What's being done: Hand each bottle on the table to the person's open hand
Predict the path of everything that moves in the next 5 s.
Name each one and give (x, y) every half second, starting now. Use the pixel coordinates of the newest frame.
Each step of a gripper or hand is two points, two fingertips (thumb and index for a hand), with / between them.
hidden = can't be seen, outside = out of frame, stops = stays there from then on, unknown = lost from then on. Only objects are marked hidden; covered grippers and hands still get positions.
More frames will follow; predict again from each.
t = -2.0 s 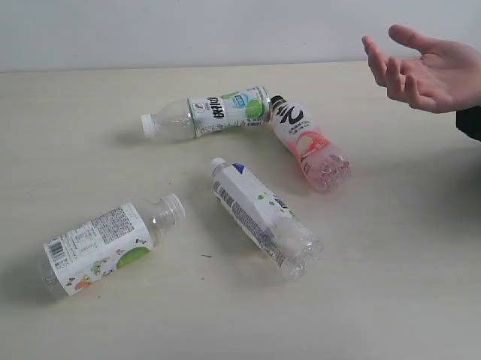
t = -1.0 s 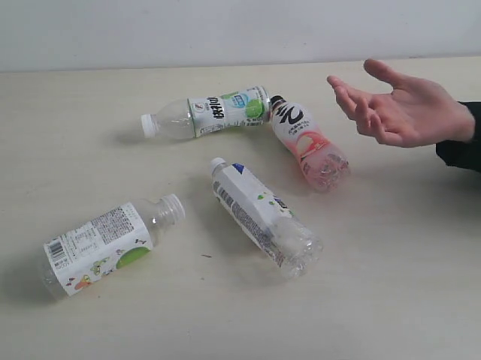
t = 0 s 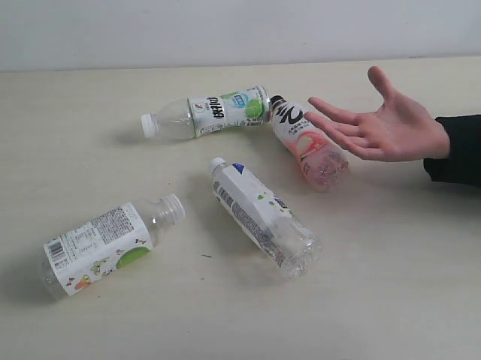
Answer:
clear bottle with white fruit label: (110, 245) (110, 245) (110, 245) (110, 245) (110, 245) (109, 244) (107, 239) (95, 217) (236, 126) (369, 105) (397, 117)
person's hand: (372, 69)/(310, 100) (371, 68)/(307, 106) (373, 69)/(307, 106) (369, 74)/(308, 107) (362, 82)/(307, 110) (362, 82)/(307, 110) (361, 84)/(307, 110) (360, 85)/(307, 110) (351, 94)/(308, 111) (356, 94)/(309, 115) (369, 88)/(324, 128)
robot's left gripper: outside (40, 153)/(41, 156) (99, 181)/(107, 228) (97, 196)/(113, 245) (102, 209)/(117, 256) (104, 223)/(117, 269) (106, 230)/(118, 267) (75, 221)/(103, 250) (218, 149)/(268, 153) (358, 138)/(424, 132) (393, 160)/(455, 142)

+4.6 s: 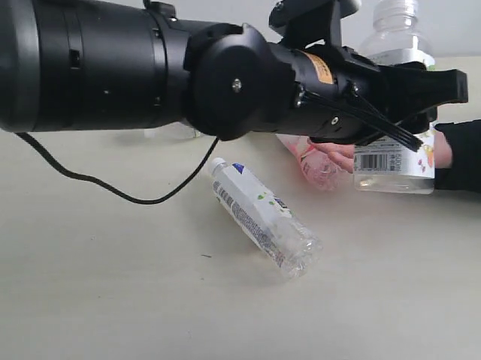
clear bottle with white fruit label: (395, 101) (397, 121) (399, 138) (399, 139) (400, 132) hidden hidden hidden hidden hidden hidden
person's hand: (357, 94)/(310, 116) (372, 87)/(328, 131) (386, 80)/(342, 143) (394, 76)/(342, 146) (382, 74)/(342, 137) outside outside outside outside (447, 2)/(418, 4) (370, 39)/(317, 69)
robot's left gripper: (387, 133)/(458, 127) (399, 161)/(460, 140) (404, 175)/(458, 151) (404, 173)/(464, 148) (399, 171)/(479, 140) (393, 114)/outside (314, 36)/(318, 35) (124, 94)/(125, 95) (21, 239)/(21, 240) (12, 269)/(13, 271) (9, 264)/(10, 266)

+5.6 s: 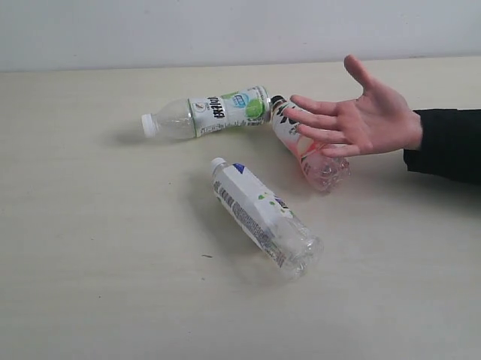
clear bottle with green lime label: (209, 114) (209, 114) (209, 114) (209, 114) (209, 114) (209, 114) (202, 90) (194, 60) (215, 54) (303, 81) (369, 113)
person's hand: (348, 58)/(293, 98) (346, 64)/(294, 96) (344, 71)/(295, 98) (340, 79)/(296, 102) (341, 80)/(299, 105) (341, 80)/(299, 108) (341, 80)/(297, 108) (341, 81)/(296, 108) (342, 79)/(295, 110) (344, 78)/(297, 116) (345, 80)/(297, 116)
robot's left gripper: outside outside (207, 77)/(207, 77) (228, 71)/(231, 105) (233, 79)/(238, 115) (234, 89)/(239, 127) (233, 105)/(237, 141) (226, 66)/(232, 97) (233, 49)/(229, 87) (332, 75)/(305, 120) (410, 96)/(361, 131)

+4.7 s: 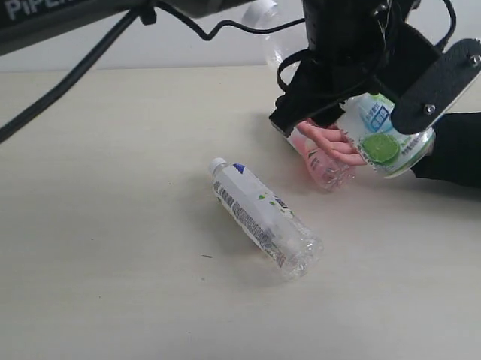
clear bottle with green lime label: (344, 92) (386, 128) (382, 143) (385, 134) (386, 130) (394, 113) (431, 87) hidden hidden hidden hidden
person's hand: (344, 79)/(298, 119) (346, 81)/(296, 115) (353, 86)/(304, 110) (361, 84)/(313, 95) (361, 83)/(312, 97) (375, 71)/(333, 90) (422, 54)/(388, 69) (479, 49)/(467, 60) outside outside outside
robot's left gripper: (378, 87)/(334, 127) (421, 110)/(372, 142) (412, 128)/(367, 157) (416, 116)/(371, 145) (424, 109)/(369, 146) (430, 89)/(373, 131) (422, 27)/(378, 94) (381, 51)/(381, 58) (327, 115)/(328, 115) (214, 175)/(215, 176) (49, 241)/(49, 242)

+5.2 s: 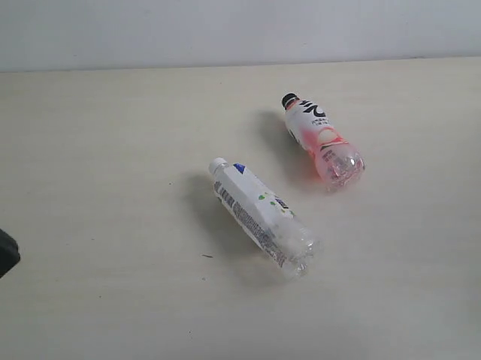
person's hand: outside outside (365, 65)/(308, 98) (352, 84)/(298, 105) (351, 82)/(299, 109) (348, 77)/(300, 103) (346, 81)/(300, 101) (345, 84)/(301, 98) stops
robot's left gripper: (9, 258)/(9, 260) outside outside outside outside outside (211, 86)/(222, 97) (203, 116)/(269, 132) (251, 189)/(321, 164) (270, 208)/(347, 185) (300, 206)/(373, 162)

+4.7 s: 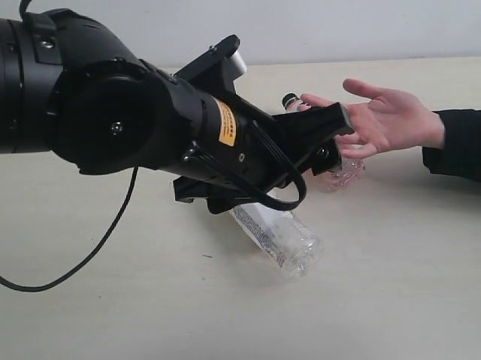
clear bottle with white and blue label: (266, 219) (266, 219) (266, 219) (266, 219) (266, 219) (266, 219) (266, 219) (266, 219) (266, 219) (311, 196) (368, 166)
robot's left gripper: (272, 203)/(349, 179) (308, 214)/(377, 160) (328, 204)/(384, 140) (364, 180)/(390, 157) (354, 186)/(355, 186) (326, 177)/(327, 176) (281, 172)/(282, 171) (245, 211)/(311, 171) (233, 245)/(292, 209) (249, 254)/(290, 228) (343, 207)/(406, 171)

